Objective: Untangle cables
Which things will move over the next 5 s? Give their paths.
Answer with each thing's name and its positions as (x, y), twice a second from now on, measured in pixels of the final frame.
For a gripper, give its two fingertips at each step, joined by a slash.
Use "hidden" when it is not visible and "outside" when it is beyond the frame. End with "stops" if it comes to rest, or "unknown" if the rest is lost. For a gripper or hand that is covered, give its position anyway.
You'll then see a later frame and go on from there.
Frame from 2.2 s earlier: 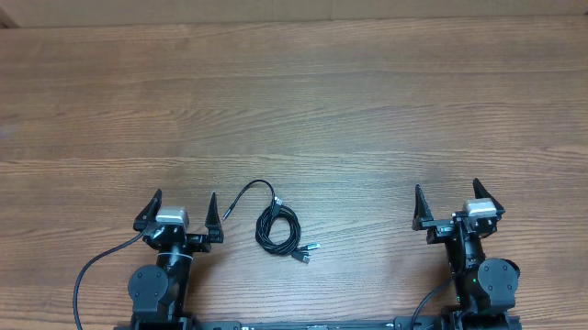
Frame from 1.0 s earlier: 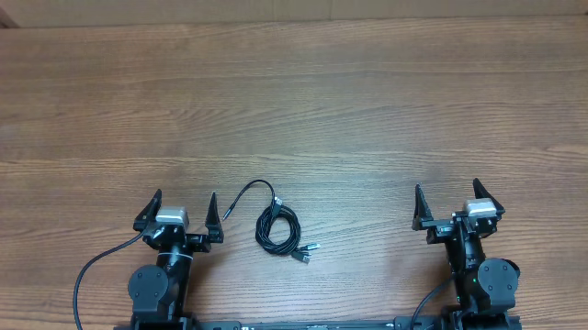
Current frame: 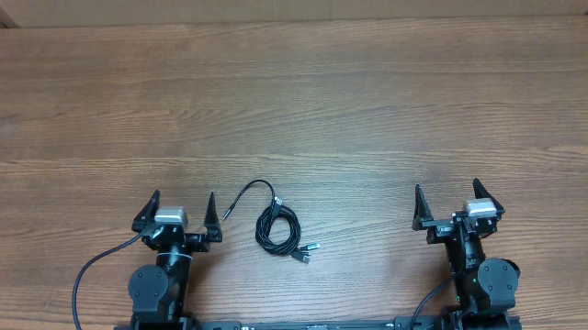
robot's left gripper: (160, 192)/(210, 193) (154, 193)/(204, 192) (158, 195)/(208, 196) (146, 192)/(201, 195) (160, 177)/(213, 183) (206, 170)/(254, 186) (241, 182)/(283, 204) (249, 198)/(288, 217) (254, 201)/(291, 221) (246, 210)/(282, 231) (253, 198)/(288, 219)

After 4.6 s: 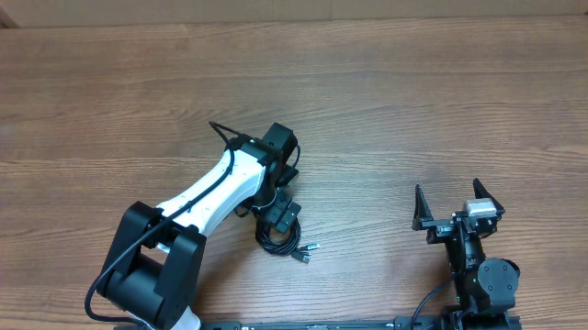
coiled black cable bundle: (277, 227) (277, 227) (278, 226) (282, 224) (285, 221) (287, 218) (289, 215) (291, 204) (292, 187) (291, 171) (287, 155)
robot's left gripper: (248, 206)/(284, 227) (250, 203)/(286, 224) (247, 211)/(281, 232) (257, 203)/(286, 220) (263, 204)/(287, 217) (270, 204)/(286, 213) (277, 208)/(282, 210) (277, 210)/(280, 211) (277, 185)/(281, 185) (273, 163)/(277, 163) (271, 156)/(274, 154)
robot's right gripper: (420, 187)/(472, 181) (420, 187)/(472, 181) (420, 187)/(472, 181) (420, 187)/(472, 181) (420, 187)/(472, 181) (420, 187)/(472, 181) (420, 187)/(472, 181) (420, 187)/(472, 181) (420, 187)/(472, 181) (420, 186)/(470, 181) (396, 206)/(432, 193)

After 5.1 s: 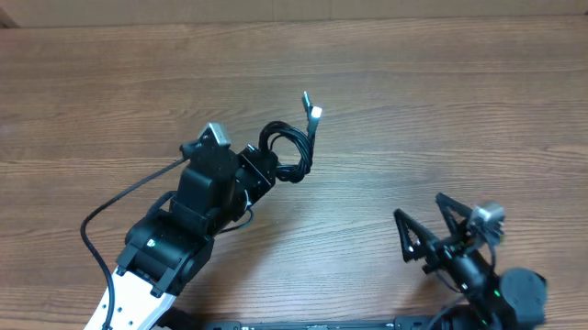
coiled black cable bundle: (286, 152) (288, 147) (296, 151) (321, 144) (331, 149) (358, 149) (365, 154) (364, 152) (368, 156) (368, 153) (371, 152)
robot's left gripper: (270, 159)/(273, 156) (272, 150)/(274, 147) (292, 167)/(293, 163) (310, 152)/(312, 149) (319, 158)/(321, 155) (348, 158)/(350, 156) (358, 164)/(361, 161) (352, 163)/(354, 160) (358, 167)/(359, 163) stops
robot's right gripper: (399, 212)/(436, 197) (411, 202)/(453, 189) (400, 175)/(434, 167) (391, 188)/(413, 177) (397, 183)/(423, 179) (401, 177)/(430, 176) (400, 173)/(433, 177) (398, 179)/(433, 180) (394, 176)/(429, 176) (393, 176)/(427, 175) (383, 175)/(414, 172)

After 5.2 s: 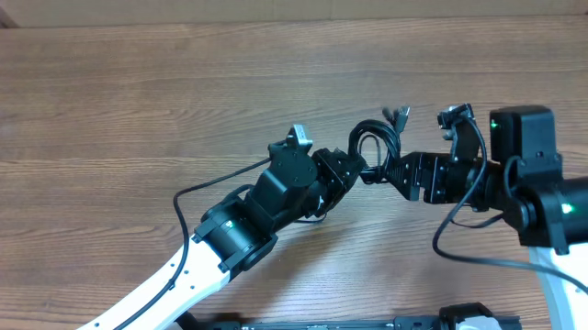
coiled black cable bundle: (373, 151) (381, 160) (373, 165) (363, 157) (369, 154) (381, 155) (390, 157) (386, 161) (374, 162) (370, 156) (373, 140)
robot's left gripper: (361, 164)/(363, 162) (366, 169)/(369, 167) (354, 170)/(358, 169) (340, 161)/(342, 159) (344, 155)/(347, 153) (360, 159)/(362, 157) (374, 157)/(376, 156) (368, 163)/(370, 161) (353, 155)/(356, 154) (348, 150)/(351, 148) (352, 138)/(354, 136)
robot's right gripper: (386, 170)/(415, 170) (401, 166)/(432, 174) (404, 170)/(439, 181) (402, 170)/(432, 180) (391, 168)/(415, 173) (402, 168)/(425, 175) (407, 167)/(430, 175) (406, 168)/(429, 176) (384, 157)/(407, 166) (386, 163)/(401, 168) (382, 160)/(404, 167)

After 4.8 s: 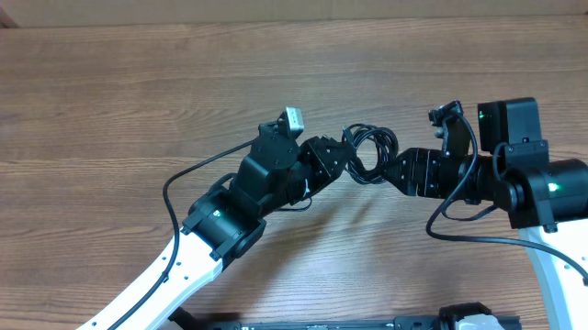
coiled black cable bundle: (369, 154) (379, 120) (381, 108) (387, 104) (386, 104) (384, 107) (382, 110) (368, 112) (359, 114) stops
robot's left gripper: (348, 149)/(351, 147) (355, 119)/(358, 118) (355, 101)/(358, 101) (362, 97)/(365, 97) (367, 101)/(370, 101) (373, 107)/(376, 107) (344, 110)/(348, 109) (329, 105)/(332, 104) (327, 101)/(329, 99) (307, 104)/(338, 93) (316, 116)/(363, 148)
robot's right gripper: (382, 171)/(405, 173) (384, 150)/(401, 166) (381, 124)/(387, 142) (382, 119)/(386, 137) (393, 97)/(402, 110) (400, 105)/(400, 105) (397, 117)/(397, 117) (375, 120)/(375, 120) (366, 128)/(366, 128) (367, 128)/(367, 128) (376, 126)/(376, 126)

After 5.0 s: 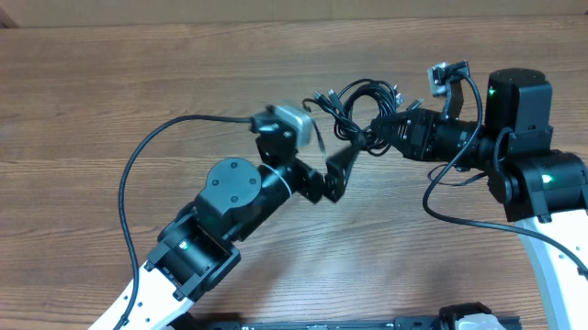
coiled black cable bundle: (362, 115) (358, 124) (354, 130) (351, 136) (347, 142) (347, 146) (347, 147) (348, 148) (351, 152) (353, 154) (347, 141)
robot's left gripper: (316, 116)/(363, 148) (330, 137)/(359, 188) (344, 145)/(359, 193) (353, 155)/(362, 198) (357, 163)/(365, 205) (355, 168)/(360, 191) (355, 168)/(360, 191) (355, 175)/(355, 175) (357, 175)/(357, 176) (357, 174)/(358, 174) (346, 156)/(347, 157)
robot's right gripper: (376, 126)/(376, 126) (374, 134)/(374, 134) (368, 144)/(368, 144) (366, 147)/(366, 147) (365, 153)/(365, 153) (364, 156)/(364, 156) (363, 157)/(363, 157) (363, 157)/(363, 157) (359, 162)/(365, 151) (354, 166)/(373, 141) (364, 144)/(398, 139)

